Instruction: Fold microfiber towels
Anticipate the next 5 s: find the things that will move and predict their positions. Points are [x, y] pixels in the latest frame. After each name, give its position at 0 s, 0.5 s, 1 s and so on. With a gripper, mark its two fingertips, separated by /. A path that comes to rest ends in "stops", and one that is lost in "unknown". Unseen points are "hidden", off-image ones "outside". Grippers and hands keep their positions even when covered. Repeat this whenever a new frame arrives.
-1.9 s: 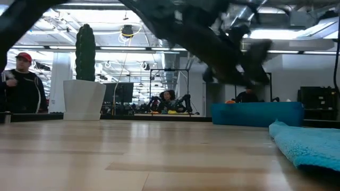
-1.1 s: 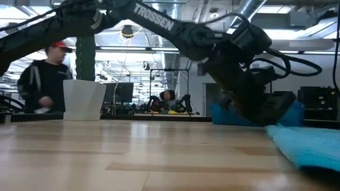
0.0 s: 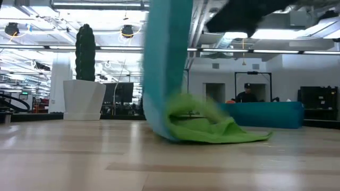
blue microfiber towel: [167, 68] [131, 58] [146, 58] [133, 66] [138, 66] [160, 57] [182, 49] [200, 45] [170, 59] [155, 79] [161, 97]
green microfiber towel: [210, 125] [204, 126] [202, 127] [202, 127] [202, 127] [202, 127] [202, 127] stops
robot's left gripper: outside outside outside outside outside outside outside [131, 5]/[131, 5] [121, 20]/[121, 20] [101, 37]/[101, 37] [88, 94]/[88, 94]
robot's right gripper: [206, 26]/[208, 30] [181, 37]/[183, 42] [175, 35]/[179, 39] [169, 48]/[175, 54] [167, 46]/[173, 52] [161, 71]/[167, 74] [193, 18]/[193, 19] [216, 1]/[216, 1] [209, 37]/[209, 37] [200, 52]/[200, 52] [235, 78]/[235, 78]

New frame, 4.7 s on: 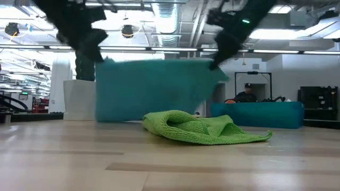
blue microfiber towel: [154, 89] [164, 101] [174, 113] [178, 118] [178, 118] [178, 118] [166, 106] [145, 88] [124, 98] [148, 104] [209, 91]
green microfiber towel: [201, 129] [203, 130] [205, 132] [206, 132] [206, 132] [206, 132] [205, 132] [202, 132] [216, 134] [281, 142] [321, 138]
robot's left gripper: [102, 63]/[102, 63] [80, 108]/[80, 108] [51, 110]/[51, 106] [78, 75]/[73, 77] [95, 106]/[85, 108] [92, 118]/[79, 119] [85, 117]/[85, 117] [93, 40]/[93, 40] [92, 25]/[92, 25] [115, 37]/[115, 37] [133, 28]/[133, 28]
robot's right gripper: [210, 68]/[210, 68] [247, 83]/[247, 83] [264, 115]/[264, 115] [267, 118]/[266, 118] [267, 118]/[267, 118] [269, 119]/[269, 119] [269, 119]/[269, 119] [207, 61]/[207, 61] [164, 107]/[164, 107] [254, 139]/[254, 139] [247, 40]/[247, 40]

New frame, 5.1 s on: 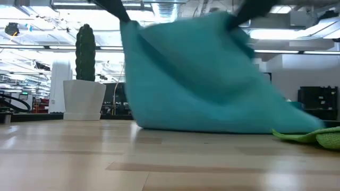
blue microfiber towel: [199, 84] [162, 75] [148, 86] [150, 100] [152, 107] [154, 109] [156, 111] [157, 112] [156, 117] [155, 124] [155, 124]
robot's left gripper: [128, 21]/[128, 21] [102, 30]/[102, 30] [85, 44]/[85, 44] [34, 89]/[34, 89] [68, 85]/[68, 85] [77, 90]/[77, 90] [81, 93]/[81, 93] [84, 94]/[84, 94] [84, 94]/[85, 95] [107, 85]/[110, 83] [103, 88]/[104, 88]
robot's right gripper: [230, 31]/[230, 31] [199, 39]/[200, 39] [203, 58]/[203, 58] [236, 88]/[236, 88] [224, 88]/[224, 88] [221, 105]/[221, 105] [226, 100]/[226, 100] [223, 100]/[223, 99] [220, 101]/[221, 100] [211, 87]/[212, 87] [225, 95]/[226, 96]

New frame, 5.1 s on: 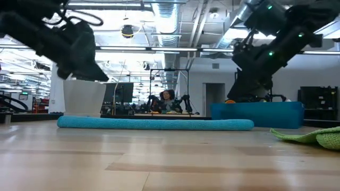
blue microfiber towel: [155, 124] [155, 124] [155, 124] [155, 124] [155, 124] [155, 124] [155, 124] [155, 123] [155, 123] [150, 122] [140, 121]
teal rectangular bin: [258, 115] [258, 114] [260, 114] [263, 115] [266, 115] stops
robot's left gripper: [107, 80]/[108, 80] [106, 90]/[111, 89] [104, 91]/[109, 90] [104, 92]/[109, 90] [96, 100]/[100, 99] [83, 114]/[87, 115] [85, 117]/[88, 118] [94, 112]/[94, 112] [96, 109]/[96, 109] [100, 98]/[100, 98] [83, 92]/[83, 92]
robot's right gripper: [228, 97]/[230, 98] [224, 114]/[231, 117] [228, 119]/[233, 121] [230, 119]/[230, 119] [220, 104]/[222, 105] [220, 102]/[222, 104] [220, 102]/[223, 104] [222, 104]/[224, 105] [223, 104]/[226, 106] [223, 105]/[226, 106] [226, 106]/[229, 107]

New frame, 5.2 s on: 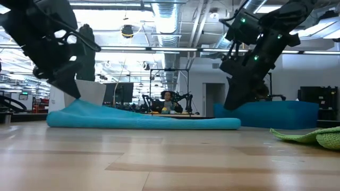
robot's left gripper: [79, 96]/[79, 96] [77, 97]/[77, 97] [75, 99]/[75, 99] [70, 100]/[70, 100] [62, 102]/[62, 102] [71, 96]/[71, 96] [68, 87]/[68, 87] [64, 86]/[64, 86] [64, 86]/[64, 86] [70, 80]/[70, 80] [73, 91]/[73, 91]
robot's right gripper: [225, 108]/[230, 110] [215, 116]/[221, 117] [212, 115]/[218, 117] [218, 109]/[221, 109] [222, 129]/[224, 129] [224, 105]/[228, 103] [219, 115]/[223, 112] [221, 126]/[223, 123] [225, 123]/[225, 122] [226, 116]/[227, 115] [228, 116]/[228, 116]

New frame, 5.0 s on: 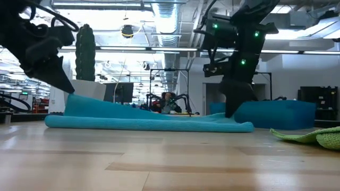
blue microfiber towel: [142, 120] [150, 123] [155, 125] [156, 125] [155, 125] [141, 126] [121, 127] stops
robot's left gripper: [73, 91]/[73, 91] [79, 89]/[79, 89] [83, 88]/[86, 89] [106, 83]/[108, 82] [96, 127]/[97, 127] [71, 135]/[71, 135] [60, 110]/[60, 110] [77, 79]/[77, 79] [77, 116]/[77, 116] [75, 132]/[75, 132] [74, 131]/[74, 131]
robot's right gripper: [228, 116]/[228, 116] [231, 118]/[231, 117] [231, 118]/[233, 116] [219, 85]/[223, 84] [228, 109]/[230, 109] [220, 117]/[221, 117] [196, 79]/[197, 79] [182, 108]/[182, 108] [183, 131]/[184, 131] [158, 82]/[159, 83] [132, 127]/[132, 127]

